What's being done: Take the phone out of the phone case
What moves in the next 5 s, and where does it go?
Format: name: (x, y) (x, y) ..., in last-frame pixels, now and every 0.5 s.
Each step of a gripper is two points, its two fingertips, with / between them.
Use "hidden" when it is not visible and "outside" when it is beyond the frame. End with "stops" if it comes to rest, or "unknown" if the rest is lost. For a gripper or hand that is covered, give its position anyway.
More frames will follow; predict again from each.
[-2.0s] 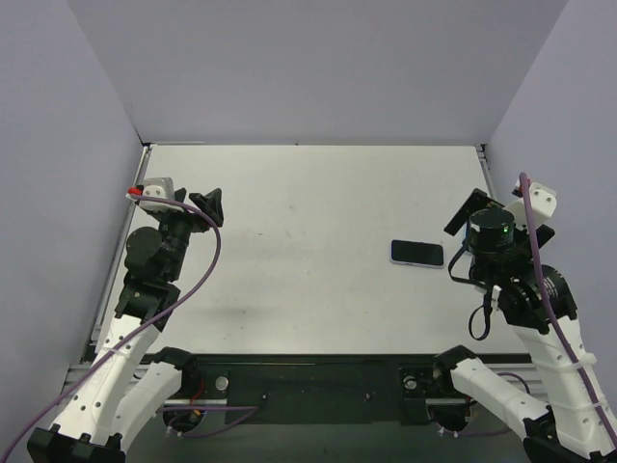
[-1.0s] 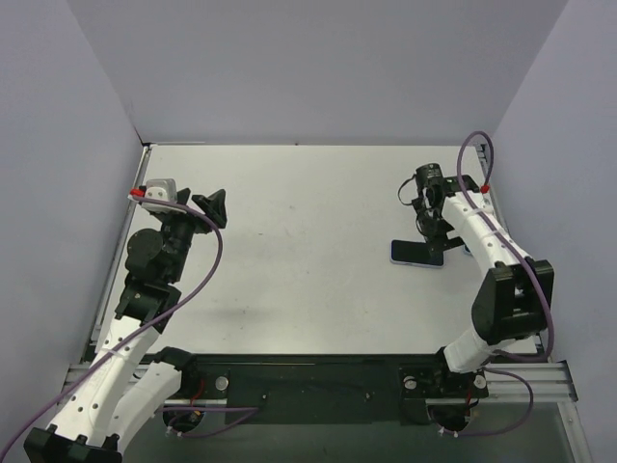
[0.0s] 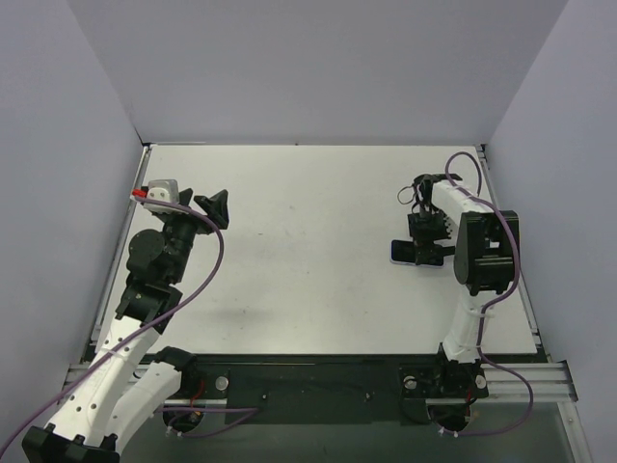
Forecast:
black smartphone: (416, 253) (414, 254) (411, 255) (406, 258) (385, 258) (342, 256) (324, 251) (319, 247) (316, 247) (305, 240) (285, 246)
lavender phone case: (416, 254) (414, 255) (411, 256) (406, 259) (385, 259) (342, 257) (324, 252) (319, 247) (316, 247) (305, 241) (285, 246)
robot's left gripper: (190, 190)/(224, 190) (191, 190)/(225, 190) (192, 190)/(226, 190) (197, 191)/(230, 191) (212, 194)/(242, 193) (271, 208)/(288, 205) (299, 222)/(311, 217) (311, 232)/(320, 229) (319, 236)/(321, 236) (308, 227)/(310, 228) (286, 233)/(287, 232)
robot's right gripper: (412, 238)/(418, 265) (411, 241)/(416, 267) (410, 243)/(413, 265) (399, 251)/(410, 272) (373, 254)/(395, 267) (327, 262)/(351, 259) (309, 258)/(333, 253) (305, 252)/(329, 247) (302, 256)/(331, 249) (310, 263)/(339, 255) (302, 278)/(310, 275)

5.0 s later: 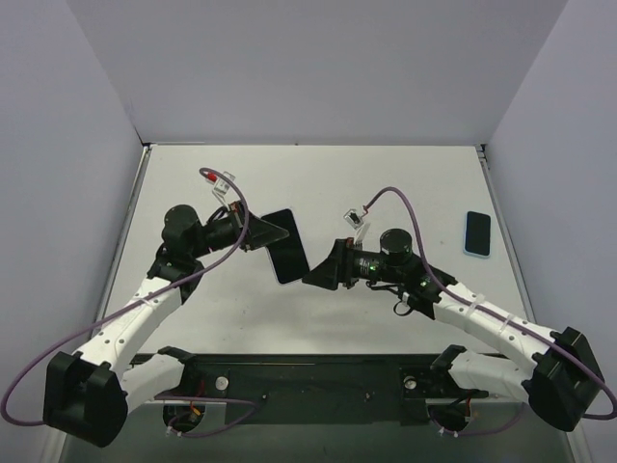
black smartphone: (285, 246) (284, 252) (283, 254) (282, 256) (281, 256) (278, 251) (275, 247) (272, 244) (270, 238) (258, 236) (250, 233)
lavender phone case: (285, 246) (284, 252) (283, 254) (282, 256) (281, 256) (278, 251) (275, 247) (273, 244) (271, 238) (259, 236) (250, 233)
robot's left gripper: (287, 231)/(288, 231) (285, 236)/(286, 235) (285, 238)/(286, 237) (285, 240)/(285, 239) (285, 239)/(285, 239) (282, 233)/(281, 233) (280, 223)/(279, 222) (281, 223)/(279, 222) (281, 219)/(279, 217) (255, 213)/(253, 212) (246, 211)/(244, 209)
robot's right gripper: (304, 278)/(313, 274) (298, 281)/(299, 279) (301, 299)/(301, 295) (295, 300)/(295, 298) (292, 299)/(292, 295) (290, 295)/(290, 292) (286, 288)/(285, 284) (282, 295)/(281, 290) (281, 286)/(282, 281) (270, 279)/(279, 271) (260, 274)/(265, 269)

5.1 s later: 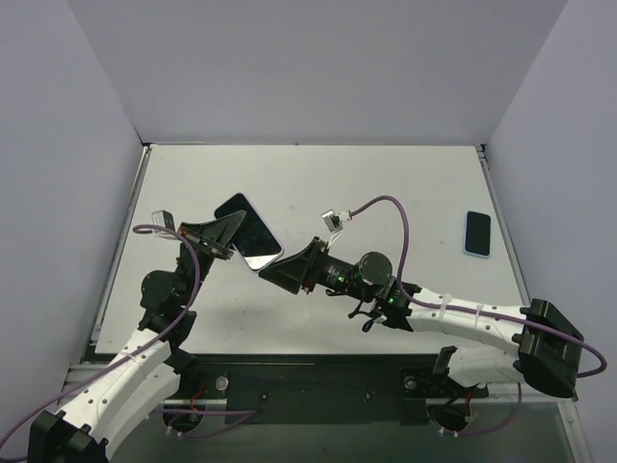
black smartphone: (249, 231) (247, 233) (247, 235) (248, 241) (249, 245) (250, 243) (257, 239) (259, 245) (262, 246) (265, 250) (265, 253)
lavender phone case: (249, 231) (247, 233) (247, 235) (249, 241) (250, 245) (251, 244) (257, 240) (259, 245) (262, 246) (265, 250) (265, 253)
robot's left gripper: (245, 211)/(243, 210) (243, 212)/(241, 210) (243, 212)/(241, 211) (249, 221)/(246, 218) (250, 225)/(247, 222) (253, 223)/(250, 219) (259, 218)/(259, 217) (262, 223)/(263, 221) (267, 224)/(267, 222) (273, 223)/(272, 221) (276, 232)/(274, 229)
robot's right gripper: (260, 271)/(265, 267) (250, 266)/(254, 263) (246, 269)/(248, 267) (246, 279)/(248, 275) (249, 279)/(253, 271) (281, 286)/(291, 276) (284, 290)/(291, 281) (276, 282)/(278, 279) (275, 279)/(275, 277) (278, 281)/(278, 278) (274, 296)/(275, 289)

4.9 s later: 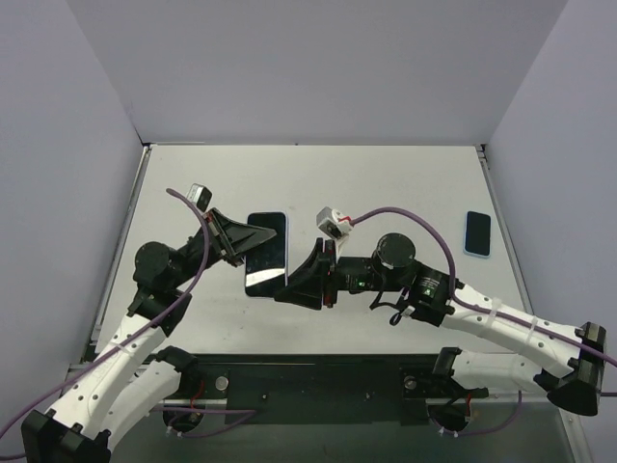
black smartphone: (266, 255) (263, 249) (260, 249) (256, 242) (255, 237) (253, 235) (250, 234) (248, 228) (250, 234) stops
lavender phone case: (266, 255) (263, 249) (260, 249) (256, 242) (255, 237) (253, 235) (250, 234) (248, 228) (250, 234) stops
robot's left gripper: (277, 232)/(275, 229) (273, 226)/(271, 222) (273, 229)/(271, 226) (264, 218)/(263, 216) (260, 216)/(259, 213) (261, 215)/(260, 212) (259, 212)/(257, 210) (253, 200)/(251, 197) (249, 214)/(249, 213) stops
robot's right gripper: (276, 296)/(276, 289) (274, 287)/(277, 277) (289, 278)/(294, 271) (287, 287)/(302, 276) (279, 293)/(283, 285) (271, 281)/(273, 276) (266, 278)/(266, 277) (263, 261)/(265, 259) (293, 282)/(305, 278) (272, 269)/(274, 269) (265, 264)/(267, 264)

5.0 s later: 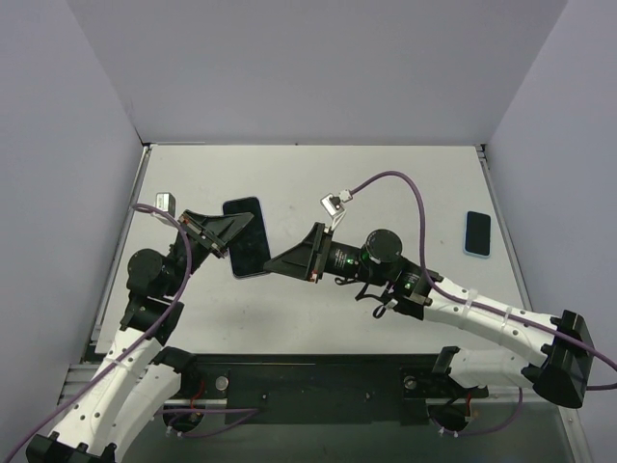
black smartphone: (247, 237) (246, 237) (243, 235) (240, 232) (246, 234) (259, 230) (267, 226) (269, 225) (270, 223) (268, 227) (286, 275)
lavender phone case: (247, 237) (246, 237) (243, 235) (240, 232) (246, 234) (259, 231) (267, 227) (269, 225) (270, 224) (267, 229) (252, 238)
robot's left gripper: (252, 215)/(251, 213) (251, 214)/(250, 213) (248, 213)/(247, 211) (245, 209)/(244, 207) (246, 211)/(246, 209) (237, 246)/(245, 244) (247, 253)/(251, 251) (250, 251)/(253, 250) (250, 252)/(253, 250) (256, 248)/(257, 247) (243, 253)/(244, 252)
robot's right gripper: (265, 264)/(267, 264) (269, 264)/(271, 264) (266, 263)/(269, 263) (249, 258)/(252, 259) (240, 252)/(241, 254) (259, 249)/(259, 250) (265, 243)/(265, 245) (266, 242)/(266, 244) (267, 240)/(266, 242) (263, 244)/(263, 246) (283, 297)/(285, 298)

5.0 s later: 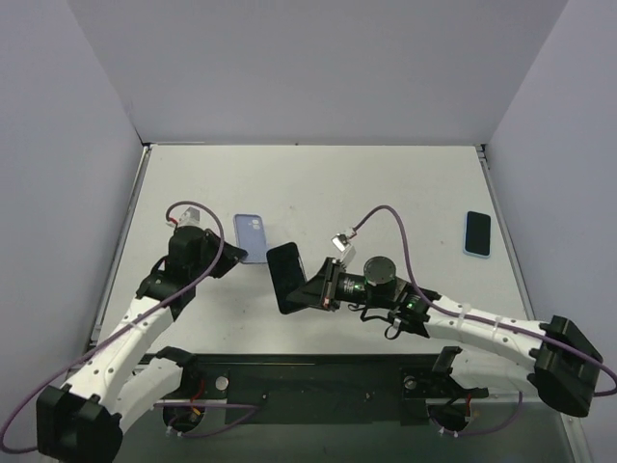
black smartphone: (287, 278) (311, 275) (316, 275) (317, 274) (322, 273) (342, 305) (351, 288) (353, 255) (356, 222) stops
lavender phone case: (251, 238) (204, 252) (191, 266) (190, 276) (190, 286) stops
robot's left gripper: (242, 253)/(243, 252) (198, 256)/(199, 256) (181, 281)/(182, 278) (192, 292)/(198, 264) (229, 261)/(249, 244) (244, 201)/(267, 189) (237, 200)/(261, 192) (224, 196)/(245, 186) (231, 194)/(250, 184) (240, 193)/(255, 182) (252, 196)/(264, 185)
robot's right gripper: (288, 296)/(290, 297) (315, 294)/(317, 295) (314, 295)/(316, 295) (311, 297)/(313, 297) (320, 291)/(322, 292) (343, 330)/(346, 330) (366, 282)/(368, 284) (354, 222)/(356, 224) (368, 225)/(392, 238) (458, 214)/(485, 230) (463, 231)/(494, 240)

